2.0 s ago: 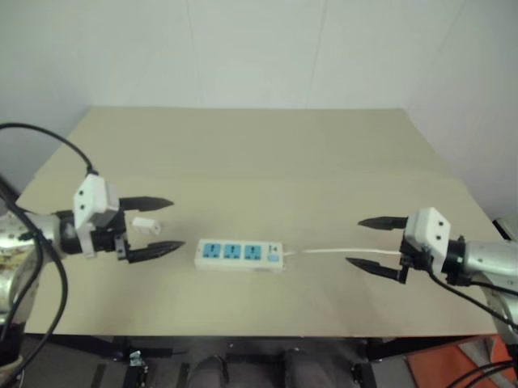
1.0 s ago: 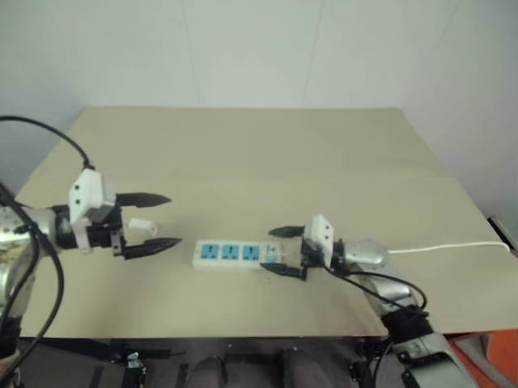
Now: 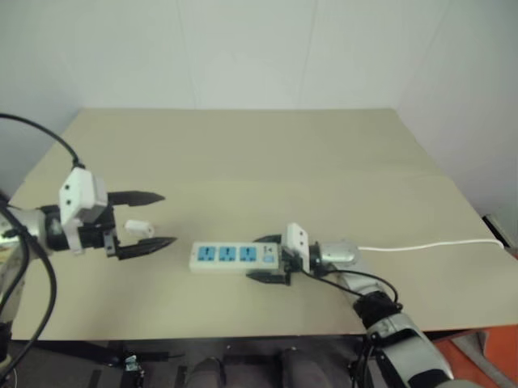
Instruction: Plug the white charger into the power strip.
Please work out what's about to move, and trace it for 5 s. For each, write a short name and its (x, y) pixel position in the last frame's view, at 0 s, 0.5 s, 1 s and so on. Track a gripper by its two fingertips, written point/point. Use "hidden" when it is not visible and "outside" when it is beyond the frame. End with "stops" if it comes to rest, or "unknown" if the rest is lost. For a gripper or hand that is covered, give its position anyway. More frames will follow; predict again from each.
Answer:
white charger: (141, 228) (141, 228) (141, 228) (141, 228) (142, 228) (143, 228) (145, 229) (175, 229) (213, 230) (251, 230) (245, 254)
left gripper: (166, 198)/(176, 238) (162, 193)/(172, 235) (150, 183)/(154, 221) (149, 191)/(143, 224) (148, 207)/(144, 235) (149, 213)/(147, 236) (149, 218)/(149, 236) (180, 218)/(182, 235) (219, 217)/(222, 232) (258, 215)/(262, 230) (254, 241)/(257, 256)

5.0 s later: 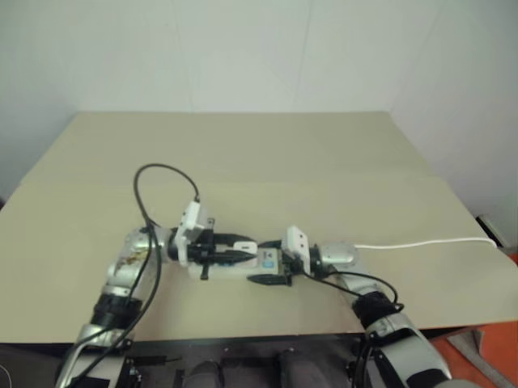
left gripper: (254, 241)/(257, 256) (253, 238)/(256, 254) (255, 239)/(257, 255) (256, 241)/(259, 257) (257, 242)/(261, 259) (255, 244)/(258, 260) (254, 245)/(257, 261) (253, 246)/(257, 262) (253, 247)/(256, 263) (247, 231)/(249, 255) (240, 212)/(240, 245)

